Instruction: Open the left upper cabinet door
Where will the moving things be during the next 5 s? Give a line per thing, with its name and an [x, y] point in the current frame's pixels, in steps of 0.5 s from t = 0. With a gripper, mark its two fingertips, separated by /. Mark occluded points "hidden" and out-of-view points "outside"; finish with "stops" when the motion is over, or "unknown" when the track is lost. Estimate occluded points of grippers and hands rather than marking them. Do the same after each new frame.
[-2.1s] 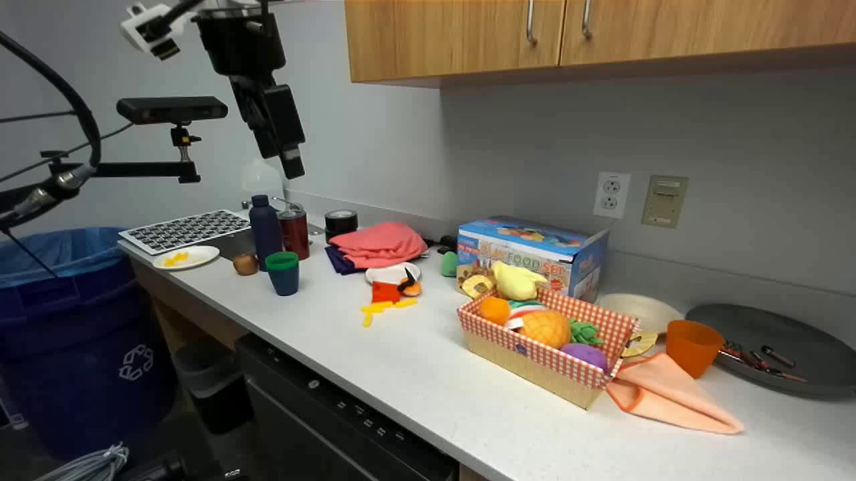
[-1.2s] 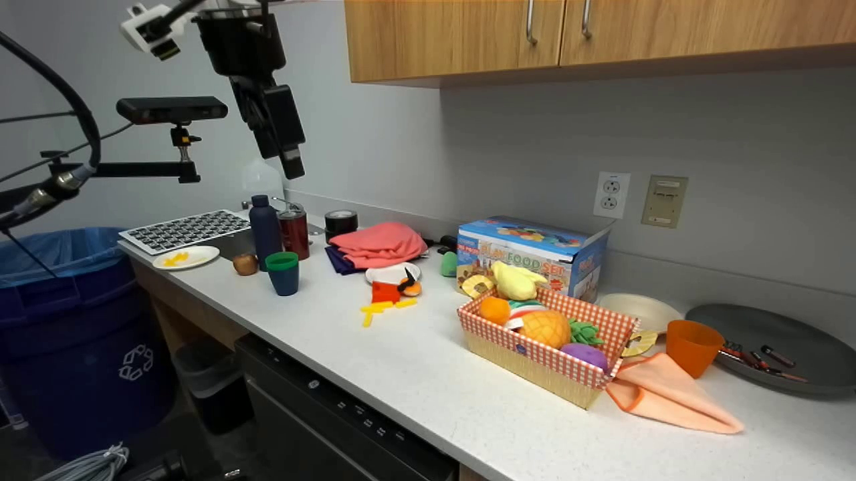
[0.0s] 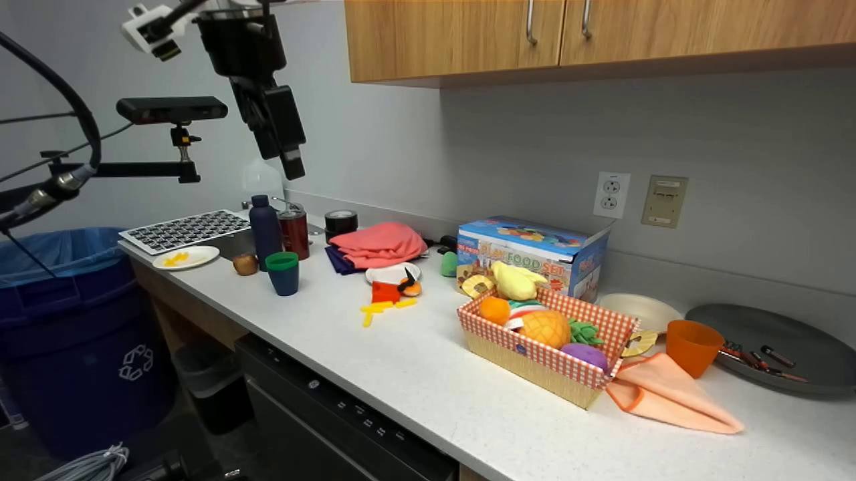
gripper: [296, 176]/[273, 158] [310, 176]/[282, 165] [311, 176]/[283, 166] [320, 176]/[293, 169] [332, 183]/[307, 176] [332, 178]/[307, 173] [329, 104]/[306, 109] [332, 62]/[310, 72] [341, 52]/[316, 62] outside/[349, 1] [425, 2]/[373, 5]

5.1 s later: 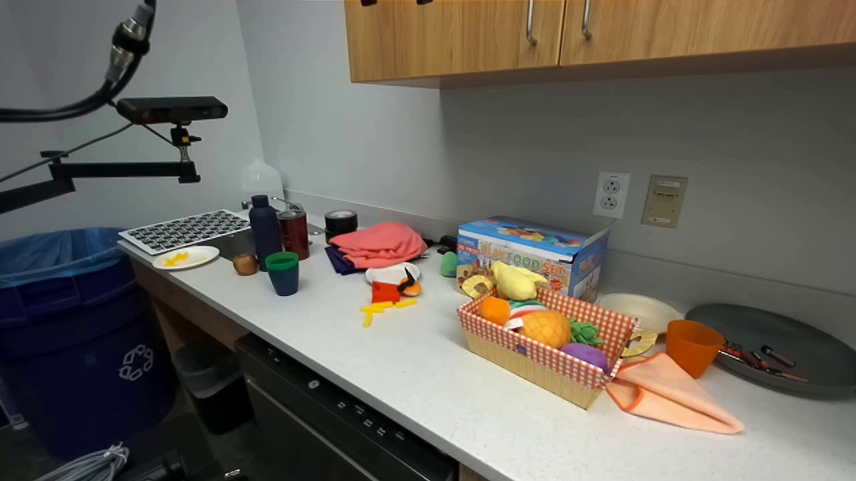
gripper: [425, 2]/[373, 5] outside/[396, 2] outside outside outside/[431, 1] outside/[429, 6] outside/[430, 6] [472, 0]/[423, 6] [498, 24]/[450, 30] outside/[468, 10] [539, 17]/[487, 25]

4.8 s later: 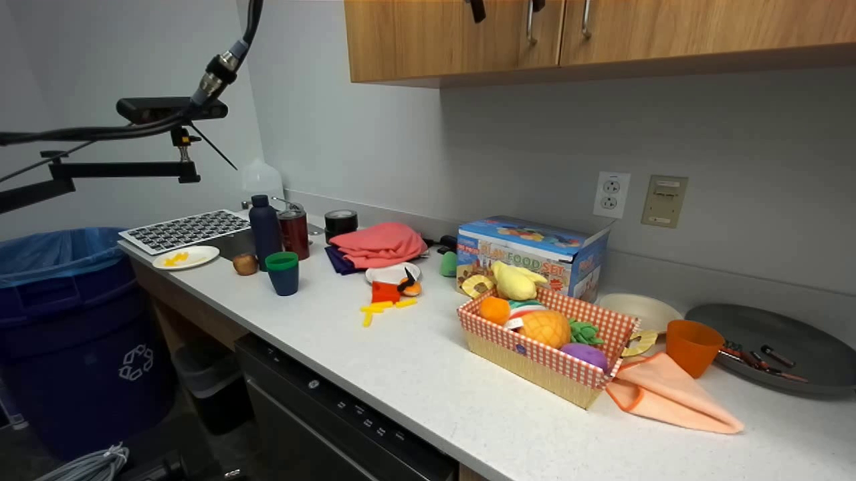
wooden cabinet door: [451, 37] [451, 37] [449, 37] [448, 37] [446, 37] [439, 36] [421, 35] [393, 34] [384, 33] stops
gripper: [539, 8]/[484, 19] [537, 15]/[487, 19] [535, 17]/[486, 9] [532, 17]/outside [527, 10]/outside outside outside outside [395, 67]/[328, 35] [569, 118]/[486, 114] [670, 103]/[588, 113]

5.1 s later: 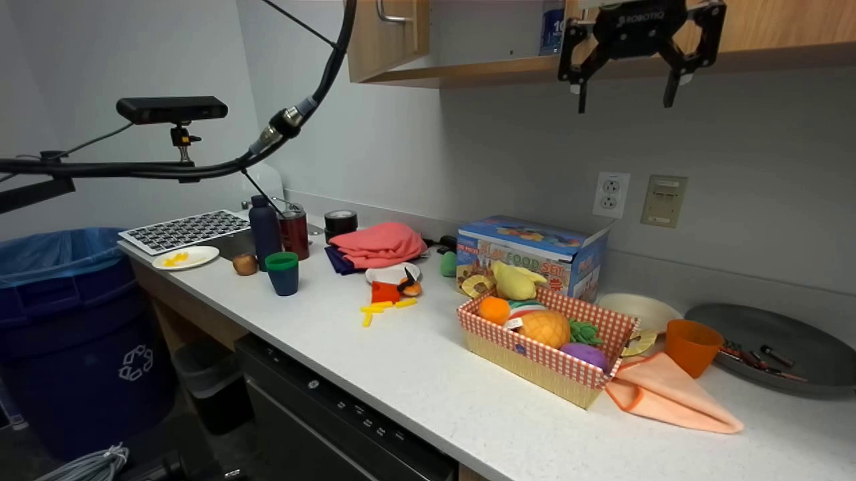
wooden cabinet door: [385, 33] [385, 33] [385, 33] [385, 33] [370, 33] [306, 33] [262, 35] [249, 36] [237, 37] [229, 38] [226, 38]
gripper: [665, 106]/[586, 112] [627, 114]/[554, 107] [617, 115]/[546, 104] [615, 116]/[545, 105] [507, 115]/[445, 97] [391, 107]/[328, 84] [316, 97]/[248, 76] [265, 113]/[193, 90] [236, 114]/[163, 96] [230, 100]/[160, 89] [207, 94]/[137, 81]

